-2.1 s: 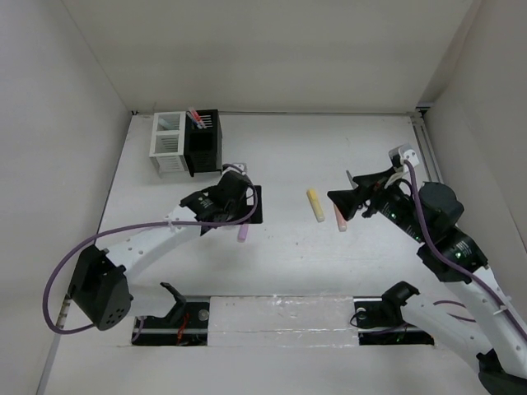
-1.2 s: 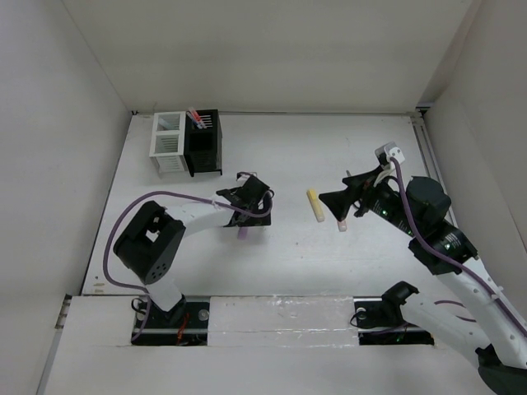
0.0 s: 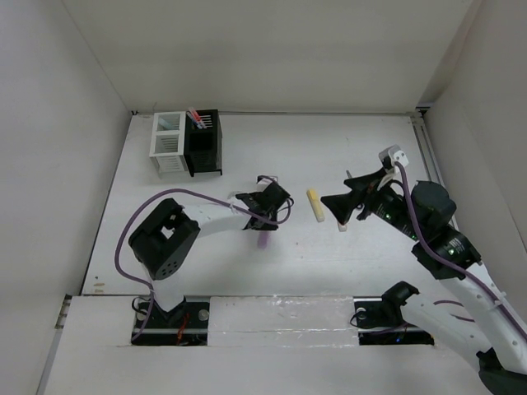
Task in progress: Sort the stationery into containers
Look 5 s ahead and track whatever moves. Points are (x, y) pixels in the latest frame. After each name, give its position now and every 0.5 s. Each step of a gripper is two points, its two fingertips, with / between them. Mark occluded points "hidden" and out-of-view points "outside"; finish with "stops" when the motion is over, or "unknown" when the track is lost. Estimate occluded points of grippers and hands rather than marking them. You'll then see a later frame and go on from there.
purple highlighter: (264, 233) (282, 185) hidden hidden hidden hidden hidden (170, 123) stops
yellow highlighter: (315, 205) (315, 205) (315, 205) (315, 205) (315, 205) (315, 205) (315, 205) (315, 205) (316, 205) (317, 205) (302, 194)
robot's left gripper: (264, 224)/(270, 225) (255, 112)/(262, 110) (162, 78)/(167, 74) (151, 91)/(155, 87) (158, 109)/(163, 105) (154, 122)/(174, 106) (140, 60)/(168, 35) (294, 169)/(324, 167) (296, 190)/(325, 188) (300, 198)/(324, 197) (306, 198)/(308, 198)
robot's right gripper: (322, 196)/(344, 180) (328, 191)/(351, 176) (319, 190)/(341, 175) (306, 192)/(325, 176) (301, 192)/(320, 177) (300, 194)/(318, 178) (313, 176)/(338, 165) (376, 160)/(409, 159) (358, 176)/(389, 171) (360, 181)/(390, 175) (365, 184)/(395, 177)

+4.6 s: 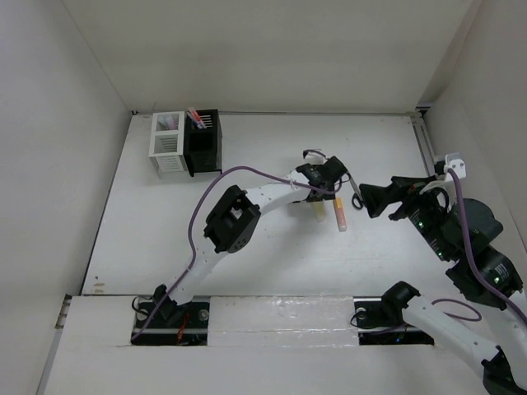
yellow highlighter: (317, 205) (299, 192) (284, 181) hidden hidden hidden hidden hidden (166, 123) stops
robot's left gripper: (300, 199)/(322, 197) (305, 198)/(308, 198) (271, 155)/(276, 154) (165, 81)/(170, 78) (140, 86)/(144, 83) (152, 95)/(156, 93) (156, 108)/(160, 106) (140, 86)/(168, 69) (133, 58)/(164, 35) (225, 131)/(257, 122) (220, 128)/(252, 118)
robot's right gripper: (361, 182)/(391, 176) (364, 184)/(394, 177) (362, 181)/(391, 175) (328, 189)/(353, 178) (308, 189)/(330, 174) (299, 190)/(320, 175) (295, 192)/(315, 177) (298, 178)/(321, 166) (318, 187)/(345, 186) (330, 208)/(354, 210) (338, 222)/(344, 222)

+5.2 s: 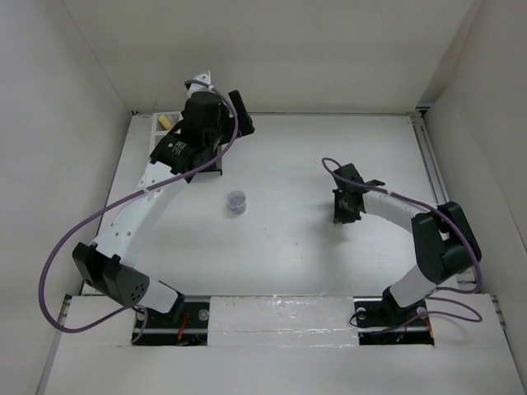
orange highlighter: (338, 210) (311, 176) (290, 175) (278, 177) (233, 109) hidden hidden hidden hidden hidden hidden
robot's left gripper: (218, 130)/(250, 120) (256, 152)/(281, 148) (271, 156)/(290, 155) (281, 159)/(283, 159) (232, 96)/(237, 94) (156, 80)/(160, 79) (152, 90)/(157, 88) (157, 98)/(161, 96) (155, 107)/(179, 100) (158, 58)/(191, 49) (196, 121)/(227, 112)
robot's right gripper: (338, 222)/(340, 222) (309, 188)/(314, 187) (285, 183)/(290, 181) (278, 186)/(283, 184) (293, 177)/(317, 169) (298, 198)/(321, 187) (293, 206)/(314, 193) (290, 207)/(311, 194) (290, 207)/(311, 194) (293, 200)/(316, 188) (337, 174)/(368, 173)

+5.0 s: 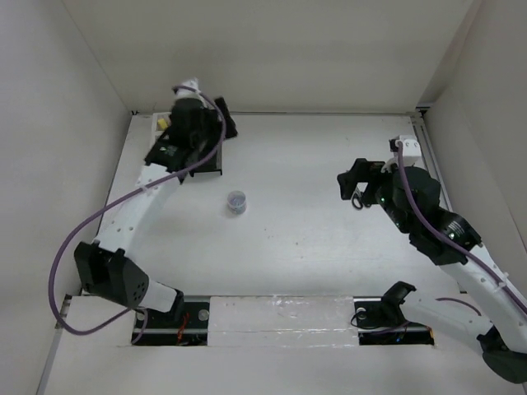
small clear jar of paper clips: (236, 202) (236, 202) (236, 202) (236, 202) hidden hidden (161, 136) (165, 136) (167, 139) (167, 142) (167, 148)
robot's left gripper: (204, 132)/(234, 124) (221, 189)/(250, 184) (222, 203)/(251, 200) (229, 205)/(245, 204) (227, 159)/(243, 155) (140, 117)/(154, 107) (154, 138)/(167, 129) (161, 140)/(174, 131) (157, 143)/(171, 135) (159, 145)/(173, 137) (155, 149)/(179, 134)
robot's right gripper: (339, 175)/(371, 174) (338, 187)/(368, 183) (333, 191)/(362, 184) stops

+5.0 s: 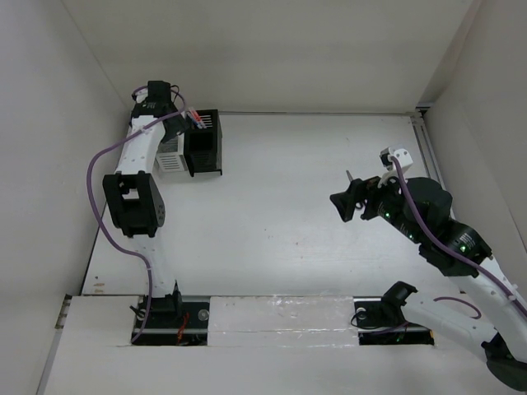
black-handled scissors: (358, 192) (358, 192) (358, 192) (358, 192) (358, 192) (360, 193) (335, 173) (271, 164) (260, 170) (253, 173) hidden
robot's left gripper: (155, 148)/(179, 134) (155, 124)/(184, 108) (178, 149)/(210, 137) (183, 171)/(213, 163) (183, 173)/(213, 166) (183, 173)/(213, 166) (219, 169)/(240, 166) (258, 162)/(277, 164) (252, 154)/(269, 154) (254, 145)/(255, 145) (185, 99)/(186, 98)
robot's right gripper: (332, 194)/(360, 184) (324, 190)/(354, 184) (358, 179)/(387, 185) (372, 193)/(393, 200) (370, 201)/(390, 207) (374, 206)/(374, 206) (349, 185)/(349, 185) (288, 176)/(288, 176) (279, 182)/(279, 182) (263, 188)/(290, 183) (286, 201)/(313, 196)

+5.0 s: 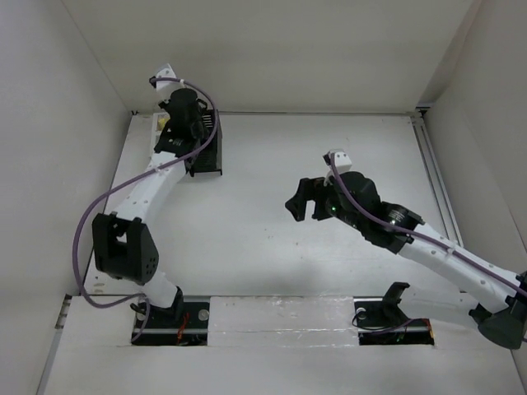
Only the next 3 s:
robot's left gripper: (185, 99)/(186, 98) (176, 106)/(177, 105) (171, 112)/(172, 111) (178, 121)/(179, 120) (175, 125)/(197, 109) (157, 83)/(189, 59) (133, 179)/(167, 161)
robot's right gripper: (287, 202)/(313, 197) (288, 206)/(313, 199) (284, 210)/(309, 202) (281, 212)/(306, 204) (278, 213)/(303, 204) (306, 183)/(336, 176) (379, 171)/(412, 168)

